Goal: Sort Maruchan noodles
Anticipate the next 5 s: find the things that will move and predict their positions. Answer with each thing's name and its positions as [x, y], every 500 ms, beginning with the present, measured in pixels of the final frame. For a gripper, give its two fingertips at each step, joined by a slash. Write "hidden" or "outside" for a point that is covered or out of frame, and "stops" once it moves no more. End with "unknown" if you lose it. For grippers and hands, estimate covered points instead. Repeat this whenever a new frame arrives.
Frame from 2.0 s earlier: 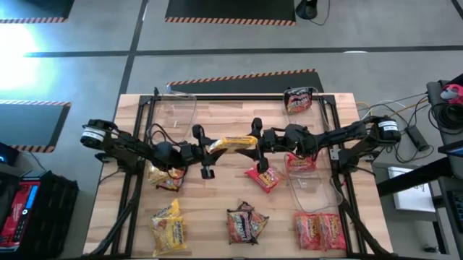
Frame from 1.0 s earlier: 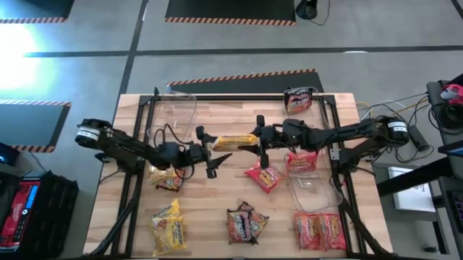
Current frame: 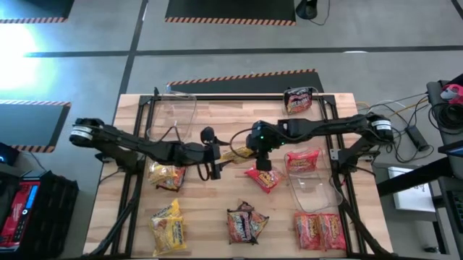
yellow noodle packet: [237, 155] [235, 155] [233, 154] [230, 150] [224, 141] [214, 124] [192, 108] [178, 103] [182, 107] [181, 106] [176, 101]
robot's left gripper: [231, 145]/[234, 158] [232, 144]/[235, 158] [234, 148]/[236, 158] [234, 150]/[235, 155] [230, 142]/[231, 147] [215, 120]/[217, 124] [186, 101]/[189, 105] [174, 106]/[177, 109] [183, 112]/[185, 116] [179, 107]/[182, 110] [174, 104]/[178, 107]
robot's right gripper: [249, 155]/[249, 150] [244, 155]/[243, 150] [243, 154]/[242, 149] [244, 156]/[243, 149] [255, 152]/[254, 143] [257, 152]/[255, 143] [258, 153]/[257, 144] [262, 155]/[260, 147] stops

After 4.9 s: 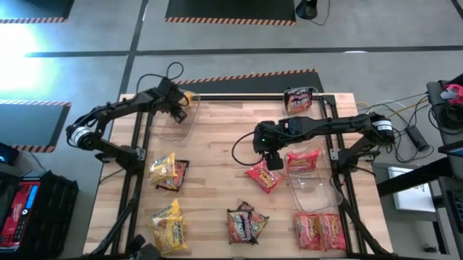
red noodle packet: [265, 176] [265, 176] [265, 176] [265, 176] [265, 176] [265, 176] [265, 176] [264, 176] [263, 175] [262, 175] [254, 175]
robot's left gripper: [175, 105]/[179, 108] [170, 97]/[174, 101] [179, 105]/[182, 108] [179, 100]/[182, 105] [173, 95]/[178, 101] [175, 86]/[180, 92] [197, 87]/[201, 93] [220, 125]/[222, 132] [225, 148]/[226, 155] [226, 158]/[227, 166] [225, 161]/[226, 168]
robot's right gripper: [262, 155]/[260, 147] [261, 155]/[259, 146] [261, 155]/[259, 146] [261, 155]/[259, 146] [261, 155]/[259, 146] [261, 155]/[259, 146] [267, 161]/[267, 153] [266, 182]/[266, 174] [269, 179]/[268, 171] [265, 180]/[265, 172] [254, 183]/[253, 174]

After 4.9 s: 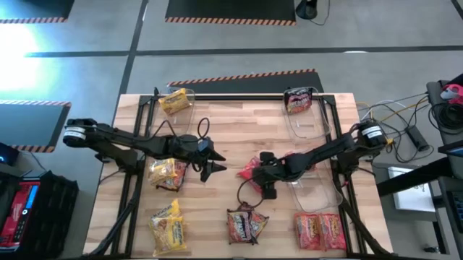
red noodle packet: [256, 175] [247, 175] [241, 175] [241, 174] [243, 174] [244, 173] [244, 172] [243, 171] [243, 173] [243, 178] [245, 185]
robot's left gripper: [225, 161]/[226, 168] [218, 163]/[221, 169] [218, 164]/[221, 169] [225, 162]/[228, 167] [227, 164]/[230, 169] [229, 165]/[232, 168] [231, 164]/[235, 168] [233, 165]/[237, 169] [238, 171]/[240, 174] [237, 172]/[238, 176] [244, 175]/[243, 181]
robot's right gripper: [257, 182]/[257, 174] [240, 181]/[239, 172] [250, 185]/[251, 177] [254, 185]/[255, 177] [255, 185]/[256, 177] [257, 186]/[258, 178] [256, 184]/[257, 176] [253, 183]/[254, 175] [254, 182]/[255, 174] [252, 186]/[253, 177] [254, 182]/[256, 175]

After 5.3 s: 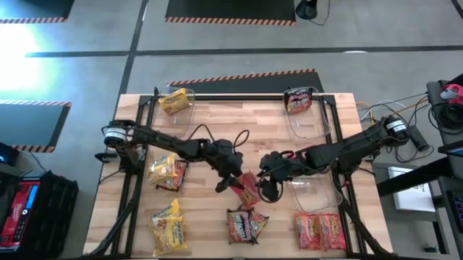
red noodle packet: [247, 189] [250, 189] [251, 188] [251, 185] [249, 181] [247, 174] [245, 168] [236, 156] [234, 148] [233, 147] [233, 144]
robot's left gripper: [246, 182]/[244, 188] [249, 183]/[247, 188] [253, 181]/[250, 186] [253, 180]/[250, 186] [250, 162]/[248, 170] [229, 160]/[228, 167] [221, 150]/[221, 158] [218, 151]/[217, 159] [213, 141]/[213, 150] [214, 133]/[215, 143] [224, 137]/[223, 149]
robot's right gripper: [255, 184]/[257, 177] [255, 186]/[257, 178] [256, 187]/[257, 180] [256, 186]/[257, 181] [259, 186]/[260, 182] [262, 178]/[263, 174] [253, 169]/[254, 165] [244, 160]/[244, 155] [242, 150]/[243, 145] [242, 146]/[242, 140] [242, 145]/[242, 139]

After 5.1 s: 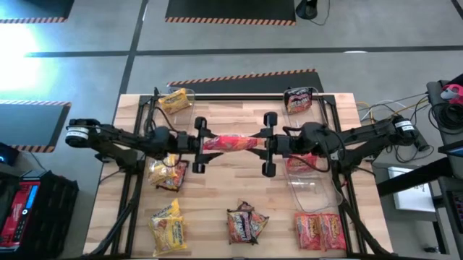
red noodle packet: [233, 143] [232, 143] [232, 146] [235, 147] [239, 148] [251, 160] [254, 161] [256, 162] [258, 163] [262, 162] [281, 161]
robot's left gripper: [224, 139]/[223, 153] [224, 137]/[222, 153] [225, 140]/[224, 151] [226, 143]/[226, 151] [234, 146]/[234, 153] [246, 159]/[245, 164] [254, 162]/[253, 168] [255, 161]/[254, 167] stops
robot's right gripper: [241, 145]/[242, 139] [240, 145]/[240, 139] [240, 148]/[240, 142] [248, 151]/[248, 142] [261, 146]/[263, 135] [264, 151]/[266, 141] [268, 164]/[271, 154] [264, 170]/[266, 160] [264, 169]/[264, 161] [267, 167]/[267, 162] [283, 165]/[283, 161]

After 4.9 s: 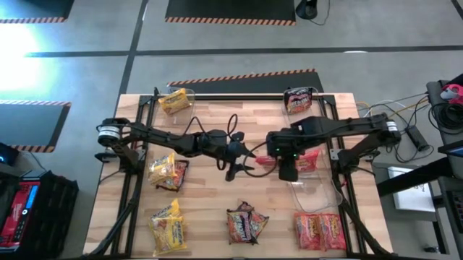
red noodle packet: [277, 162] [295, 160] [306, 168] [304, 172] [301, 172] [302, 172] [302, 178] [302, 186] [302, 191] stops
robot's left gripper: [256, 158]/[255, 168] [253, 157]/[252, 167] [254, 157]/[253, 167] [255, 157]/[253, 167] [255, 156]/[254, 166] [255, 156]/[254, 166] [254, 158]/[253, 168] [243, 184]/[241, 193] [232, 213]/[228, 224] [233, 220]/[230, 232] [233, 227]/[231, 238]
robot's right gripper: [280, 165]/[280, 161] [297, 164]/[298, 159] [306, 170]/[307, 166] [305, 176]/[304, 171] [300, 173]/[300, 167] [304, 173]/[305, 165] [283, 162]/[286, 153] [261, 185]/[263, 178] [250, 207]/[252, 199] [247, 221]/[251, 213] [253, 219]/[258, 211]

